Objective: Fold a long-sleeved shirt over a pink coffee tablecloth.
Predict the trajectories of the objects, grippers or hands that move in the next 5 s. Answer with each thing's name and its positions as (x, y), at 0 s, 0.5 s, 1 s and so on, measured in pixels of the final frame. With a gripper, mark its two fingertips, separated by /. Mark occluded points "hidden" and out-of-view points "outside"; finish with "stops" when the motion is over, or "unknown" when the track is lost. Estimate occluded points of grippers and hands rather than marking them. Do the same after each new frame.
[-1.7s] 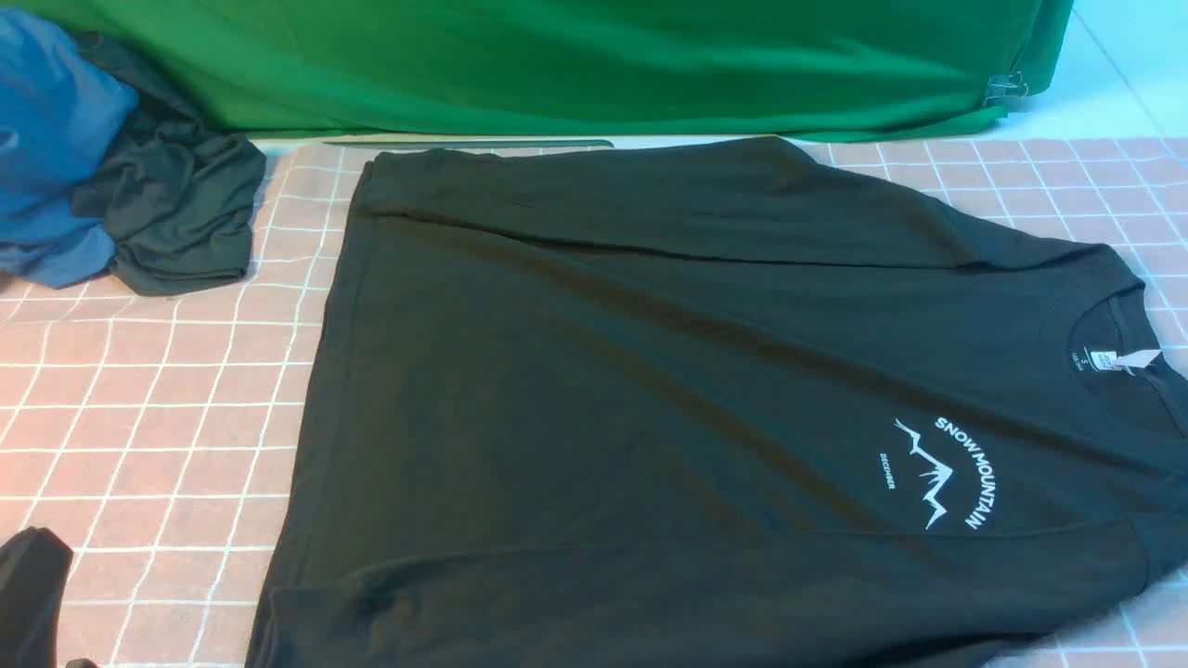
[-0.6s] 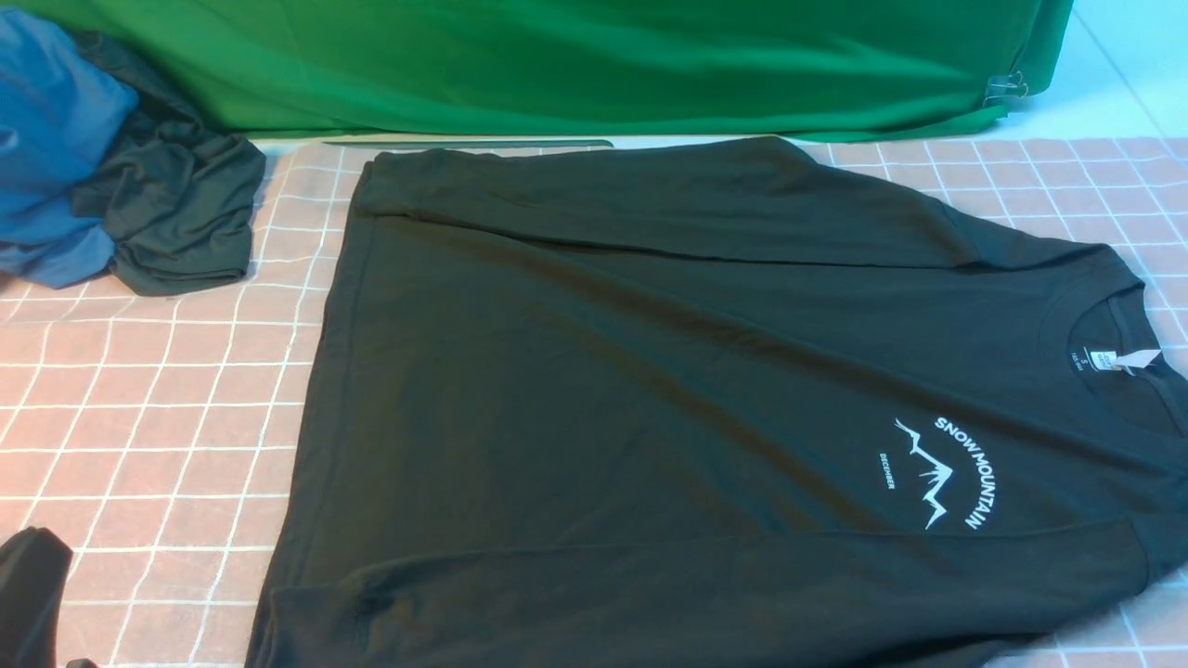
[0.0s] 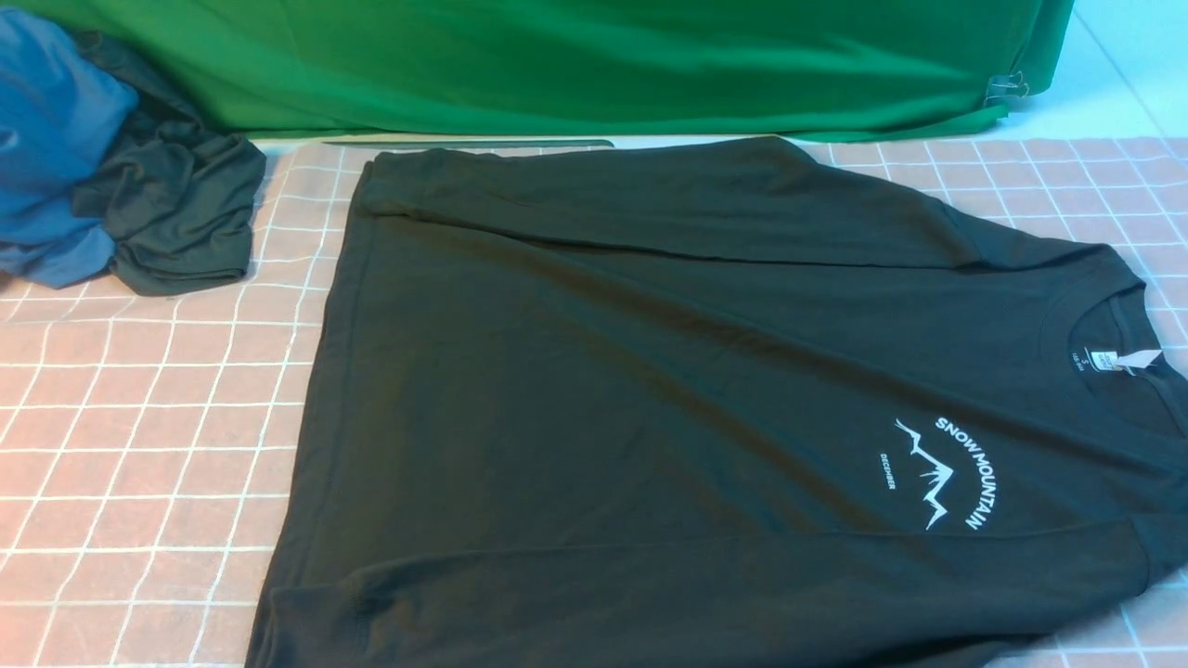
robot's left gripper: outside outside (110, 491)/(113, 490) outside/(1, 499) outside outside (276, 562)/(278, 562) (290, 548)/(305, 552) (276, 575)/(358, 615) (302, 601)/(328, 616) (274, 593)/(278, 595)
robot's right gripper: outside outside outside (610, 462)/(612, 456) (364, 580)/(378, 520) (420, 458)/(427, 441) (887, 304)/(891, 298) (1120, 522)/(1123, 515) outside (1186, 514)/outside (1185, 513)/outside

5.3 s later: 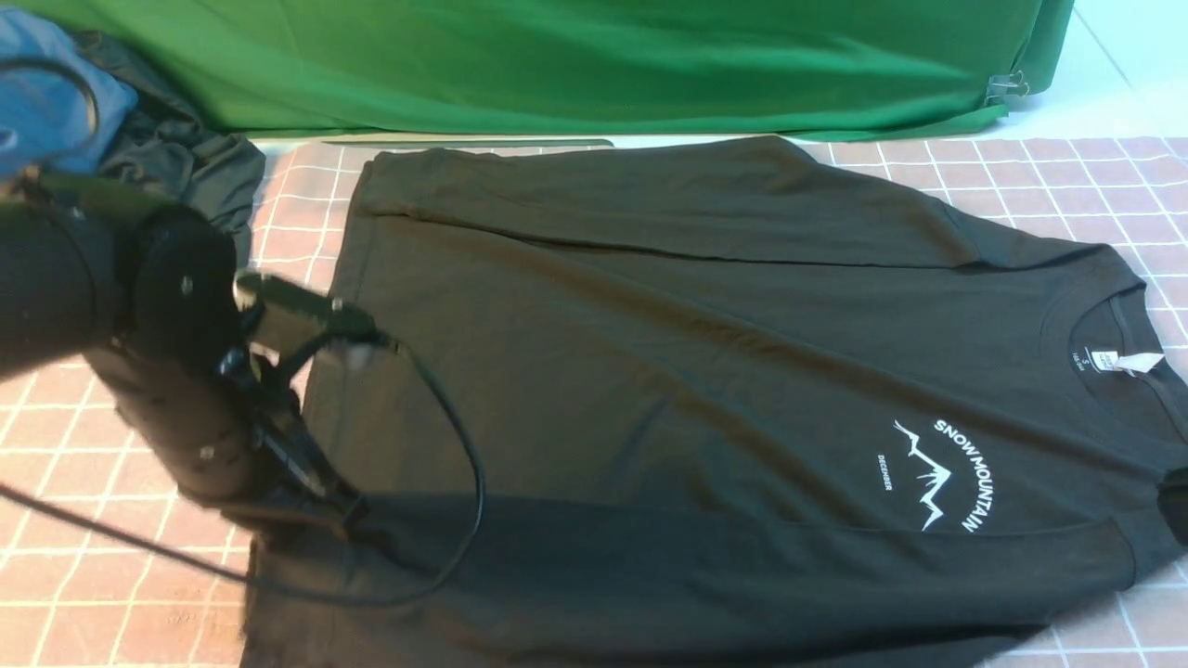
robot's left gripper: (282, 531)/(286, 533) (308, 417)/(312, 419) (352, 347)/(356, 350) (341, 338)/(345, 340) (354, 268)/(358, 270) (354, 263)/(365, 270) (316, 140)/(344, 138) (345, 145)/(353, 140) (339, 185)/(385, 162) (359, 196)/(394, 179) (372, 153)/(377, 152)
robot's right gripper: (1183, 509)/(1186, 501) (1168, 466)/(1172, 458) (1165, 458)/(1169, 450) (1165, 458)/(1169, 450) (1164, 454)/(1168, 446) (1163, 453)/(1167, 445) (1162, 453)/(1166, 445) (1161, 454)/(1165, 446) (1161, 454)/(1165, 447) (1156, 439)/(1161, 432) (1155, 438)/(1159, 431)

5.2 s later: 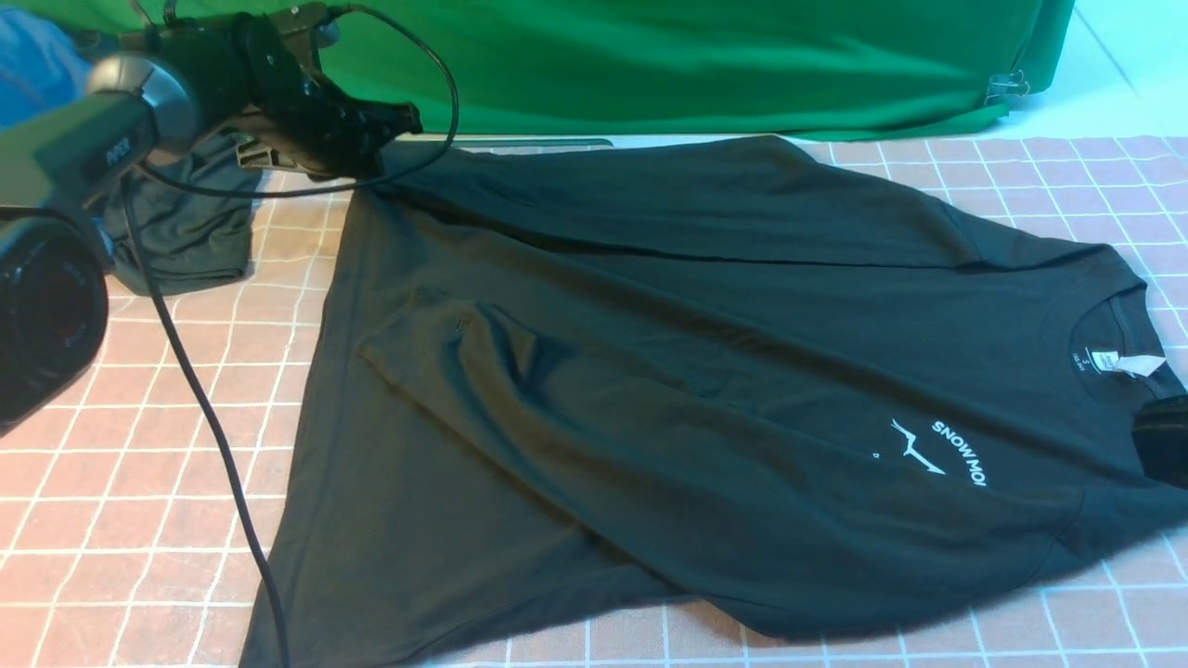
robot's left gripper: (370, 164)/(376, 163) (343, 186)/(392, 178) (362, 195)/(401, 186) (356, 214)/(396, 208) (361, 207)/(392, 202) (358, 181)/(362, 181) (350, 161)/(353, 161) (324, 156)/(328, 156) (341, 177)/(345, 176) (316, 326)/(321, 325) (326, 439)/(330, 438)
robot's right gripper: (1155, 439)/(1159, 432) (1153, 443)/(1157, 436) (1152, 443)/(1157, 436) (1152, 443)/(1157, 436) (1152, 440)/(1156, 433) (1151, 441)/(1155, 434) (1149, 444)/(1154, 438) (1148, 440)/(1152, 433) (1156, 431)/(1161, 424) (1186, 395)/outside (1186, 387)/outside

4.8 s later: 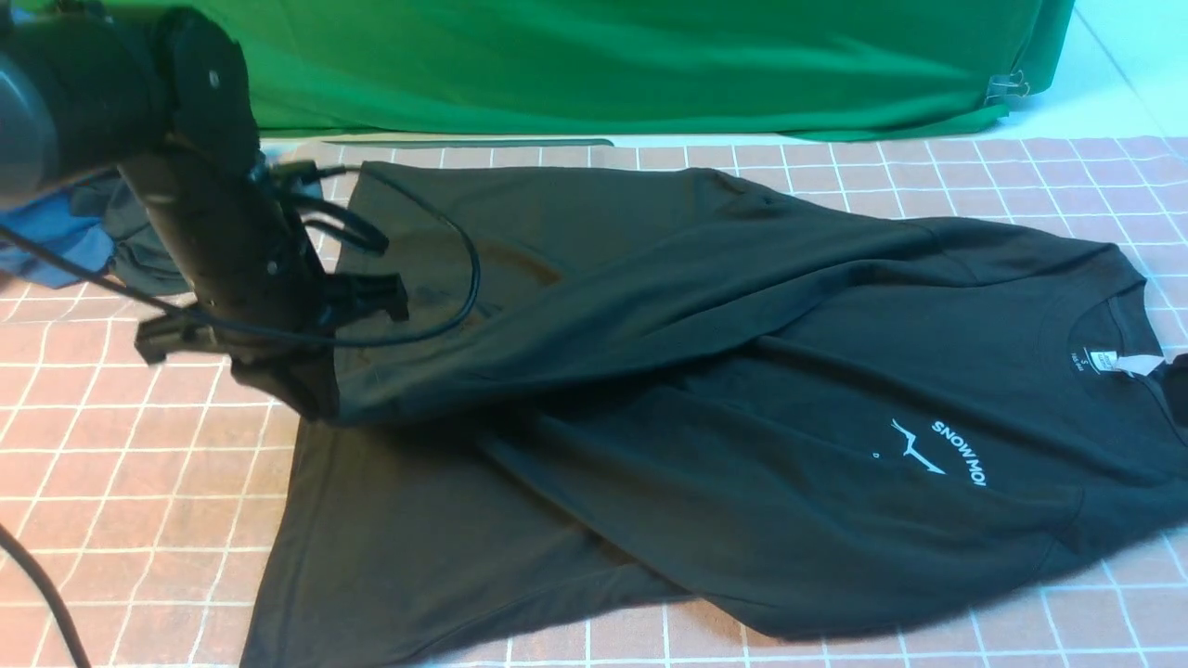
robot's left gripper: (321, 404)/(325, 403) (319, 460)/(333, 457) (276, 454)/(318, 448) (261, 588)/(264, 588) (198, 642)/(280, 624) outside/(306, 657) (254, 638)/(259, 637) (235, 614)/(240, 614) (238, 607)/(243, 606) (241, 597)/(247, 596) (225, 608)/(230, 607)
robot's right gripper: (1186, 391)/outside (1184, 376)/outside (1184, 391)/outside (1173, 346)/(1180, 342) (1124, 366)/(1130, 364) (1122, 365)/(1127, 363) (1132, 404)/(1137, 402) (1064, 586)/(1125, 578) (978, 593)/(1039, 597) (992, 542)/(1004, 543) (1016, 560)/(1021, 559)

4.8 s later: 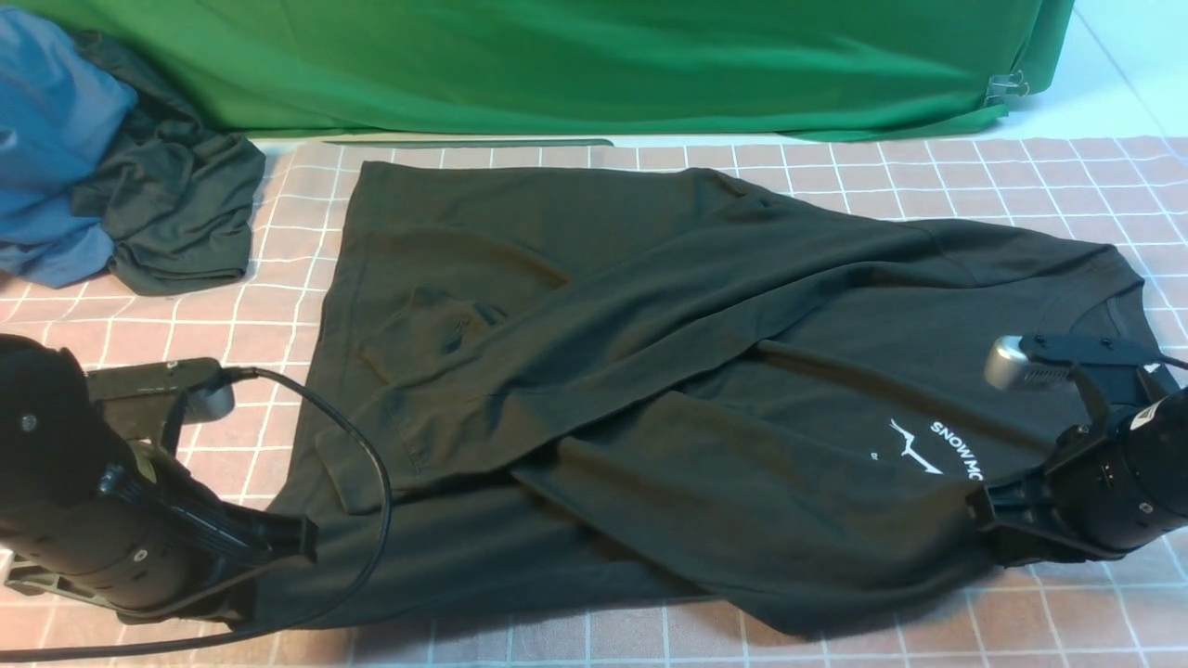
robot's left gripper: (234, 600)/(240, 600) (213, 612)/(219, 612) (198, 625)/(204, 625) (198, 628)/(204, 628) (204, 624)/(210, 624) (212, 621)/(218, 621) (219, 618)/(225, 618) (214, 622)/(220, 622) (214, 622)/(219, 622) (211, 625)/(217, 624) (184, 644)/(189, 644)
robot's right gripper: (999, 550)/(1004, 550) (1045, 580)/(1051, 579) (1086, 585)/(1092, 584) (995, 624)/(1039, 615) (919, 619)/(994, 607) (899, 544)/(972, 533) (927, 531)/(933, 530) (981, 546)/(986, 544) (963, 614)/(973, 611) (879, 590)/(901, 579) (1023, 605)/(1067, 583)

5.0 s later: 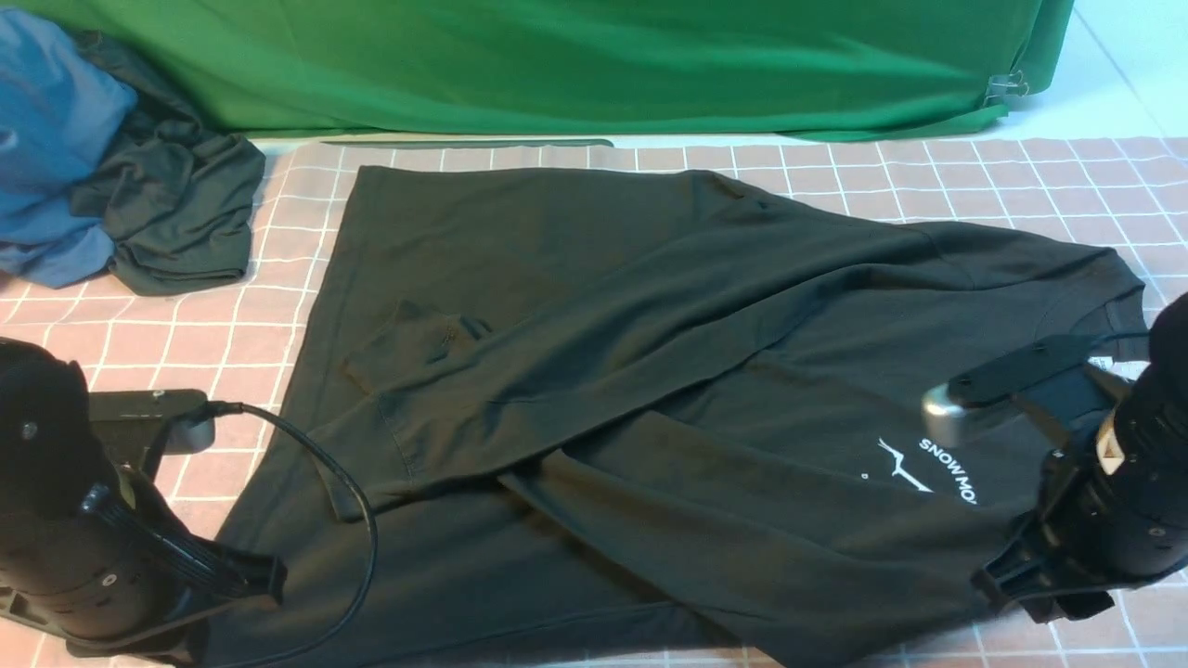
dark long-sleeved shirt: (676, 419) (665, 427) (665, 427) (674, 409) (683, 392) (692, 341) (698, 316) (702, 301) stops
robot's left gripper: (184, 644)/(189, 644) (154, 654)/(160, 654) (159, 653)/(165, 653) (163, 644)/(169, 643) (178, 538)/(184, 538) (242, 340)/(247, 340) (335, 175)/(340, 174) (356, 195)/(361, 195) (364, 196)/(369, 196) stops
robot's right gripper: (1023, 605)/(1067, 583) (1018, 608)/(1114, 596) (948, 611)/(1036, 611) (974, 583)/(982, 582) (986, 505)/(993, 505) (1015, 373)/(1022, 373) (985, 260)/(991, 260) (946, 220)/(953, 221) (888, 138)/(941, 116) (799, 244)/(830, 205) (810, 269)/(828, 241)

